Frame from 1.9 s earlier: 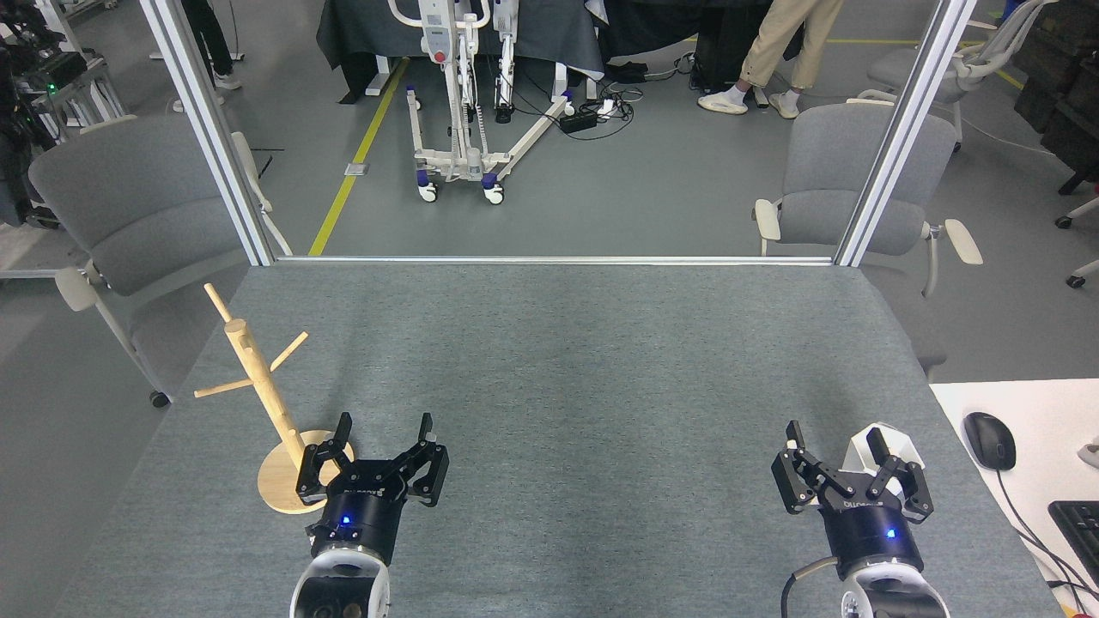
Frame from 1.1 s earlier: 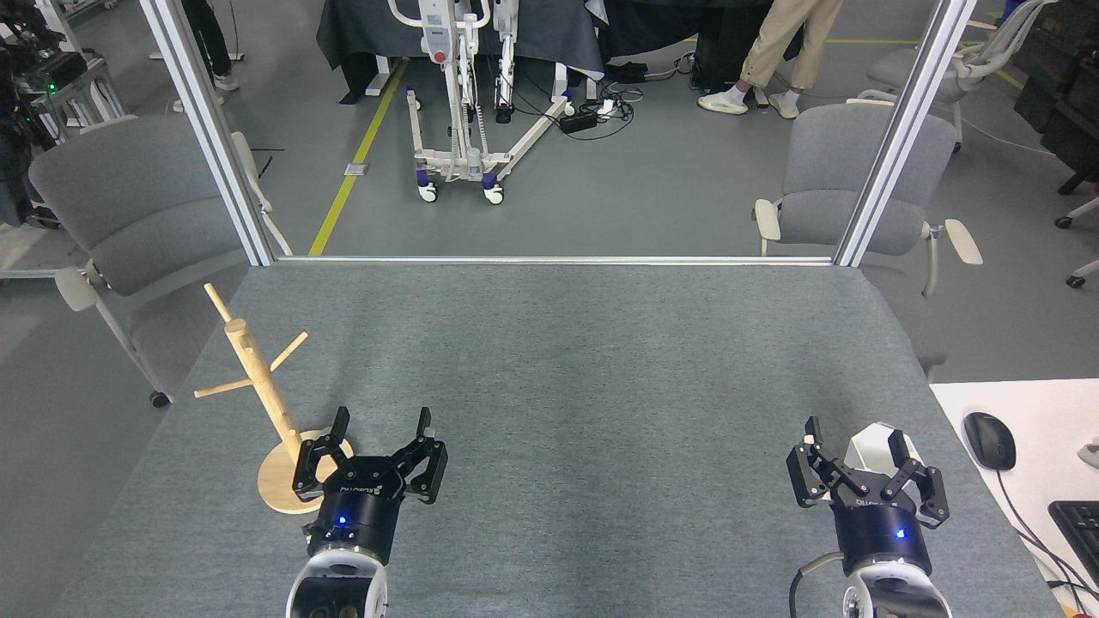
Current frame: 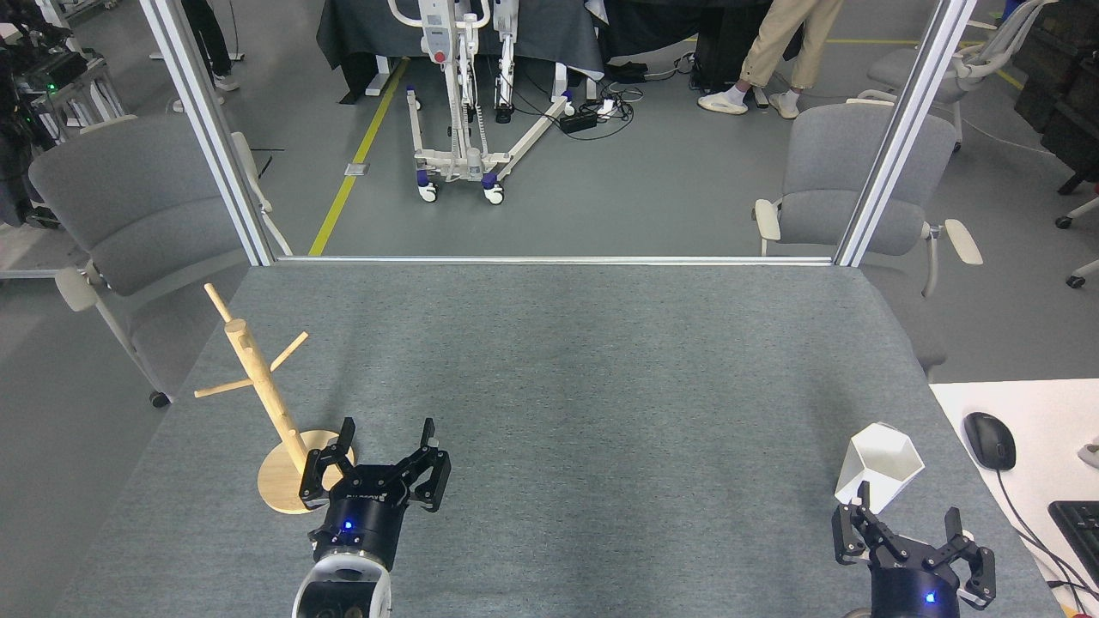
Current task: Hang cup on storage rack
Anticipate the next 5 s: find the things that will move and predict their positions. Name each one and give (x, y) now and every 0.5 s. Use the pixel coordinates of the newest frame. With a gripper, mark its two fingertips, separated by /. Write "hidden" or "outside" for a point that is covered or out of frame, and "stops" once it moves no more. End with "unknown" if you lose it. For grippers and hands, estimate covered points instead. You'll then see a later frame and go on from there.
robot's right gripper: (953, 513)/(871, 489) (950, 514)/(870, 494) (934, 499)/(857, 482) (936, 490)/(859, 474) (933, 490)/(857, 474) (938, 480)/(862, 465) (939, 474)/(864, 459) (934, 465)/(860, 450) (917, 462)/(844, 449) stops

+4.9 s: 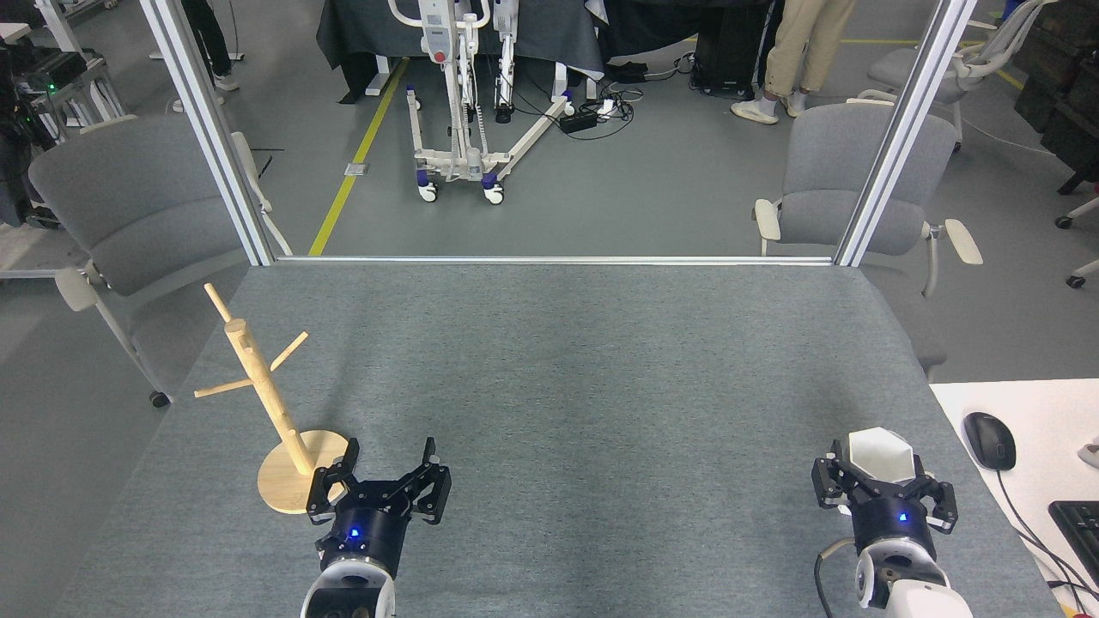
white hexagonal cup: (872, 470) (869, 465) (866, 464) (865, 463) (859, 460) (853, 450) (873, 405) (888, 364) (860, 342) (788, 327) (732, 328)
robot's left gripper: (362, 439)/(431, 438) (362, 439)/(431, 439) (362, 439)/(431, 439) (361, 440)/(430, 440) (360, 419)/(431, 418) (372, 382)/(444, 384) (375, 390)/(446, 392) (410, 410)/(480, 419) (511, 425)/(580, 454) (582, 395)/(648, 440) (635, 365)/(692, 421)
robot's right gripper: (914, 460)/(842, 448) (910, 449)/(839, 437) (906, 444)/(841, 433) (905, 447)/(840, 436) (880, 439)/(855, 435) (851, 428)/(851, 428) (877, 375)/(877, 375) (896, 326)/(896, 326) (865, 307)/(865, 307) (782, 286)/(782, 286) (726, 295)/(726, 295)

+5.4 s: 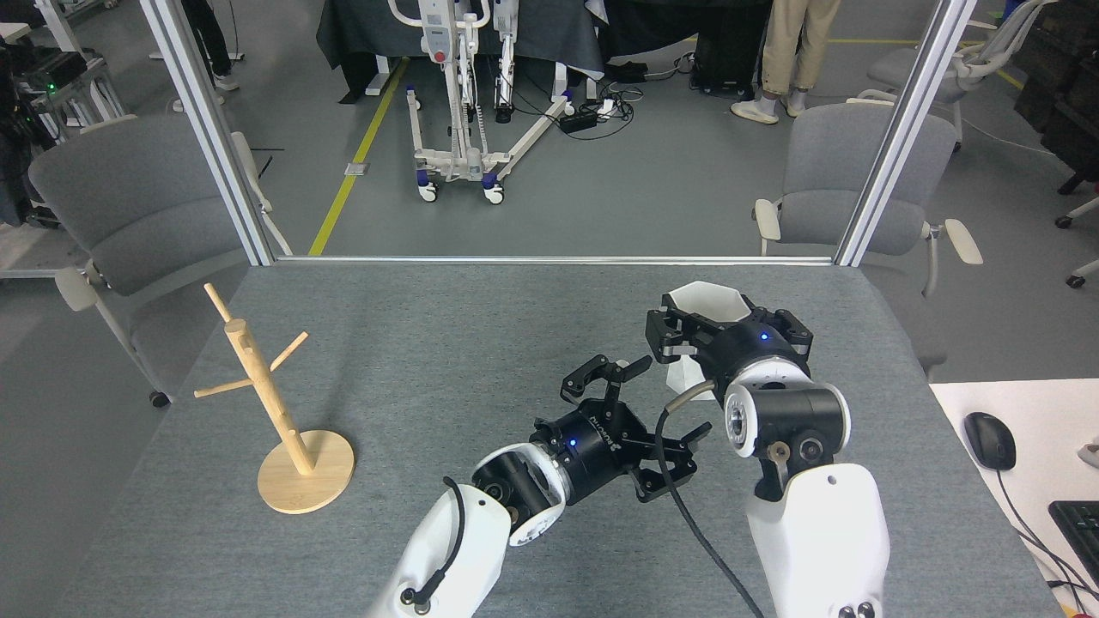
white hexagonal cup: (704, 338) (683, 355) (664, 363) (653, 365) (646, 367) (641, 366) (638, 359) (575, 385) (491, 421) (347, 466) (196, 478)
robot's left gripper: (659, 363)/(711, 424) (667, 366)/(712, 424) (657, 376)/(701, 422) (651, 351)/(689, 386) (672, 372)/(672, 372) (670, 372)/(670, 372) (659, 367)/(659, 367) (638, 379)/(638, 379) (534, 430)/(534, 430) (397, 473)/(397, 473) (245, 466)/(245, 466)
robot's right gripper: (705, 304)/(705, 304) (679, 321)/(679, 321) (667, 324)/(667, 324) (655, 332)/(655, 332) (647, 334)/(647, 334) (653, 334)/(625, 335) (678, 310)/(600, 313) (784, 246)/(701, 232) (951, 363)/(871, 344) (921, 444)/(845, 436) (914, 442)/(838, 435)

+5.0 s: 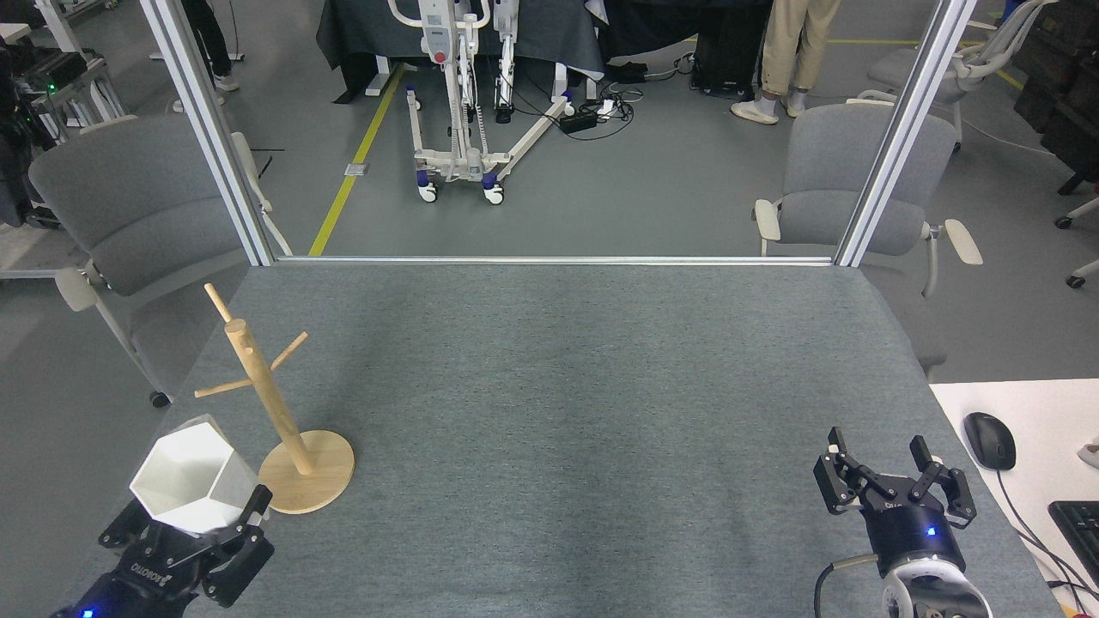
white hexagonal cup: (197, 477) (186, 469) (164, 443) (147, 428) (157, 426) (180, 424) (204, 421) (230, 420) (238, 419) (245, 421) (251, 422)
robot's left gripper: (253, 465)/(253, 465) (235, 457)/(235, 457) (210, 431)/(210, 431) (183, 417)/(183, 417) (199, 421)/(199, 421) (218, 416)/(218, 416) (238, 420)/(238, 420) (259, 418)/(264, 420) (222, 412)/(287, 433) (231, 425)/(298, 444) (260, 446)/(324, 462)

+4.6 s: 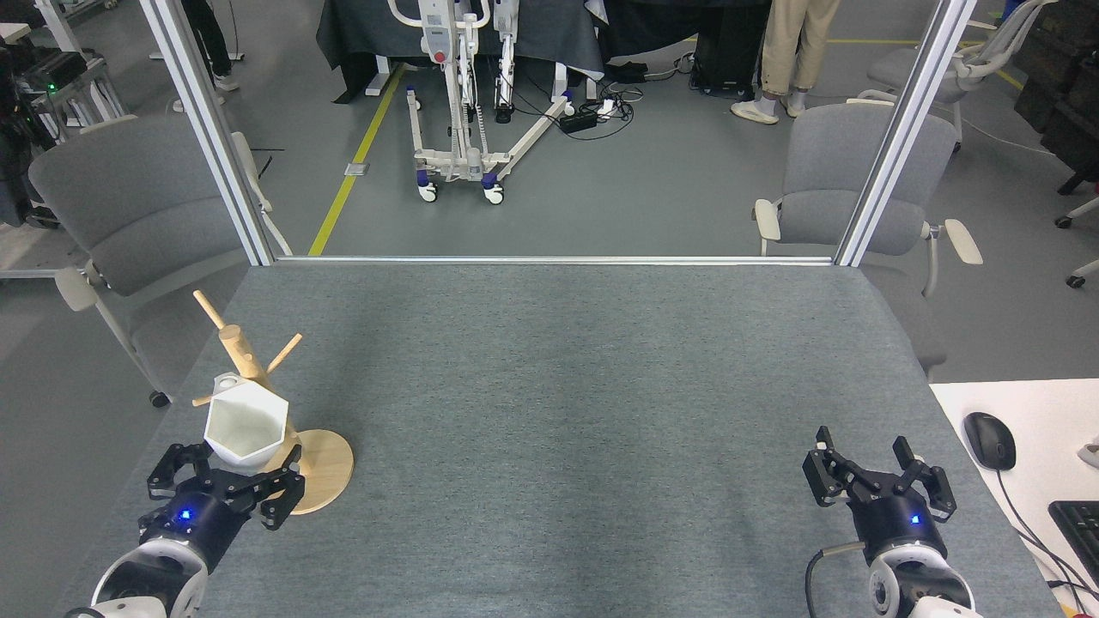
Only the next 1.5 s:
robot's left gripper: (234, 428)/(300, 446) (269, 450)/(333, 465) (373, 460)/(433, 472) (463, 365)/(530, 381)
robot's right gripper: (896, 444)/(826, 435) (898, 445)/(827, 436) (905, 445)/(834, 438) (913, 420)/(841, 413)

